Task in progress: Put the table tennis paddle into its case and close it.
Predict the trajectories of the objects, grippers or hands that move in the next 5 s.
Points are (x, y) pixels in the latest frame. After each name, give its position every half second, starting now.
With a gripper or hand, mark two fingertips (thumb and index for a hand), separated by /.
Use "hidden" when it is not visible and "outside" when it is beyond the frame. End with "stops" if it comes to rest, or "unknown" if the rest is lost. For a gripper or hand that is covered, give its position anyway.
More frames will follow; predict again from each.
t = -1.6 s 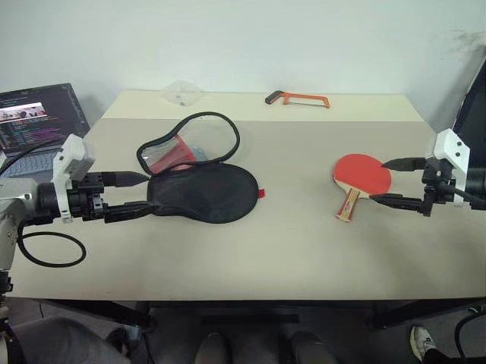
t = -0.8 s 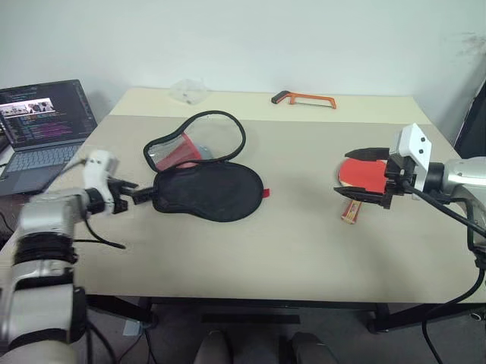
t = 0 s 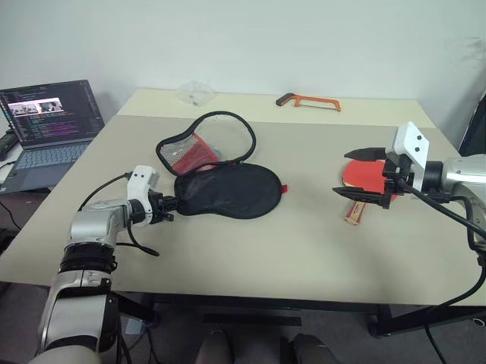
black and red paddle case: (220, 166) (245, 165) (270, 163) (273, 164) (276, 165) (280, 164) (280, 164) (282, 162) (283, 157) (276, 156) (262, 153)
white and blue plush zipper charm: (209, 155) (219, 156) (230, 157) (232, 158) (233, 159) (236, 157) stops
left gripper: (187, 203)/(183, 199) (225, 198)/(220, 194) (263, 193)/(257, 188) (251, 198)/(242, 192) (232, 207)/(219, 199) (224, 170)/(216, 165) (238, 177)/(230, 174) (242, 177)/(238, 175) (252, 177)/(248, 174) (260, 182)/(255, 178) (246, 180)/(241, 176)
right gripper: (332, 189)/(343, 155) (335, 190)/(346, 157) (339, 192)/(349, 158) (343, 191)/(353, 157) (345, 190)/(355, 156) (340, 187)/(352, 152) (339, 184)/(350, 149) (339, 184)/(350, 149) (338, 185)/(350, 151) stops

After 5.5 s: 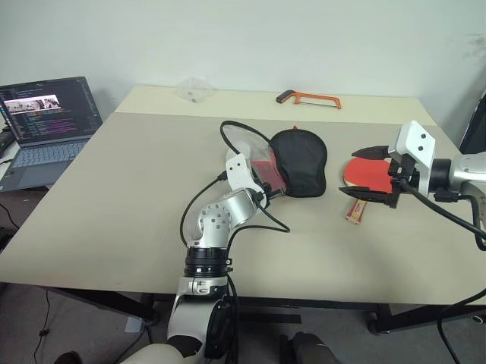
red table tennis paddle: (369, 184) (369, 184) (368, 183) (366, 182) (367, 183) (367, 182) (358, 165) (328, 120) (296, 143) (300, 152) (295, 155)
white and blue plush zipper charm: (239, 155) (239, 155) (238, 155) (236, 154) (236, 154) (236, 154) (234, 154) (226, 155) stops
left gripper: (268, 184)/(262, 180) (279, 185)/(269, 179) (281, 186)/(262, 174) (270, 188)/(248, 171) (259, 199)/(239, 178) (256, 207)/(237, 183) (259, 204)/(240, 181) (258, 202)/(239, 179) (256, 205)/(236, 181) (253, 203)/(232, 180) (252, 203)/(232, 180)
right gripper: (338, 188)/(351, 155) (341, 192)/(355, 159) (347, 194)/(362, 168) (350, 195)/(365, 179) (345, 197)/(363, 184) (344, 198)/(361, 189) (348, 182)/(358, 180) (327, 143)/(338, 141) (297, 164)/(307, 161) (301, 173)/(311, 170) (299, 174)/(309, 171)

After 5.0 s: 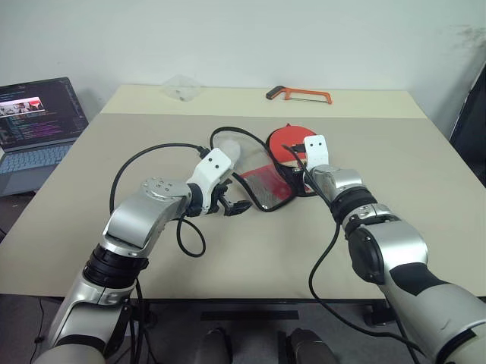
black and red paddle case: (273, 165) (273, 165) (279, 166) (284, 162) (301, 158) (304, 161) (309, 161) (303, 160) (297, 160) (291, 170) (283, 194)
red table tennis paddle: (295, 155) (298, 156) (304, 157) (302, 157) (308, 158) (303, 157) (307, 158) (301, 157) (295, 156) (290, 165) (283, 187)
left gripper: (252, 203)/(232, 180) (252, 202)/(232, 180) (231, 196)/(215, 178) (263, 190)/(258, 174) (296, 184)/(296, 159) (279, 180)/(273, 156) (235, 181)/(215, 158) (228, 203)/(211, 178) (235, 203)/(219, 179) (238, 204)/(221, 179) (238, 209)/(222, 184)
right gripper: (299, 174)/(309, 171) (292, 174)/(311, 165) (331, 198)/(347, 176) (335, 206)/(351, 178) (340, 191)/(360, 166) (350, 160)/(374, 152) (334, 162)/(347, 172) (324, 170)/(330, 182) (313, 172)/(317, 182) (305, 188)/(306, 196) (292, 215)/(292, 225)

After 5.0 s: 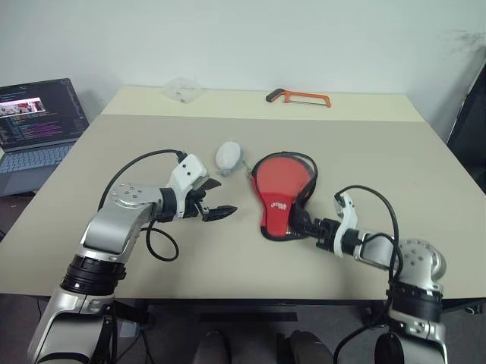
black and red paddle case: (283, 194) (279, 231) (279, 236) (281, 237) (282, 237) (285, 237) (284, 238) (283, 238) stops
red table tennis paddle: (283, 187) (277, 222) (277, 227) (279, 228) (280, 228) (283, 229) (282, 230) (282, 230) stops
white and blue plush zipper charm: (229, 157) (231, 167) (231, 170) (234, 170) (234, 169) (239, 171) (240, 161) (241, 152) (251, 143) (298, 139) (310, 145)
white handheld controller: hidden hidden hidden hidden hidden hidden hidden hidden (16, 115) (55, 146) (54, 162)
left gripper: (238, 209)/(222, 184) (238, 212)/(225, 187) (237, 209)/(224, 184) (240, 201)/(225, 177) (245, 180)/(227, 158) (252, 180)/(240, 159) (250, 166)/(239, 150) (248, 152)/(239, 140) (255, 141)/(247, 134) (299, 140)/(289, 138) (309, 147)/(298, 143)
right gripper: (292, 215)/(292, 225) (291, 262)/(289, 274) (288, 271)/(287, 283) (288, 271)/(301, 262) (274, 211)/(293, 191) (256, 212)/(276, 202) (254, 217)/(273, 205) (252, 223)/(269, 209) (250, 228)/(267, 213) (253, 234)/(270, 218) (255, 237)/(272, 221)
human hand: outside outside outside outside outside outside outside outside (19, 133)/(14, 99) (62, 164)/(76, 133) (56, 176)/(80, 133)

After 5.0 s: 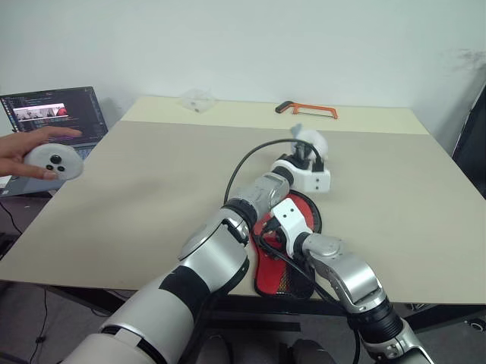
white and blue plush zipper charm: (310, 145) (292, 173) (298, 177) (298, 176) (298, 174) (299, 174) (311, 176) (331, 184) (343, 222) (342, 281) (337, 311)
left gripper: (309, 147)/(298, 143) (298, 163)/(289, 154) (265, 163)/(252, 140) (275, 188)/(261, 163) (301, 216)/(284, 194) (299, 224)/(281, 202) (301, 223)/(283, 201) (303, 224)/(285, 202) (305, 226)/(287, 203) stops
right gripper: (255, 237)/(272, 221) (248, 236)/(265, 218) (253, 241)/(272, 223) (279, 198)/(301, 187) (296, 155)/(318, 152) (288, 167)/(306, 163) (299, 178)/(310, 170) (319, 184)/(328, 175) (343, 229)/(348, 217) (343, 290)/(345, 273) (341, 319)/(341, 302)

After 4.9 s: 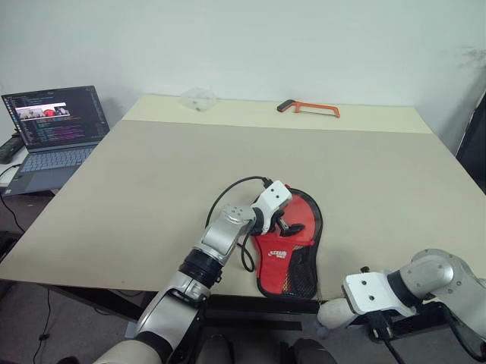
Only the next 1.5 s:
white and blue plush zipper charm: (338, 314) (335, 297) (332, 280) (330, 272)
right gripper: (342, 322)/(342, 305) (339, 305)/(339, 288) (335, 288)/(337, 272) (333, 283)/(335, 265)

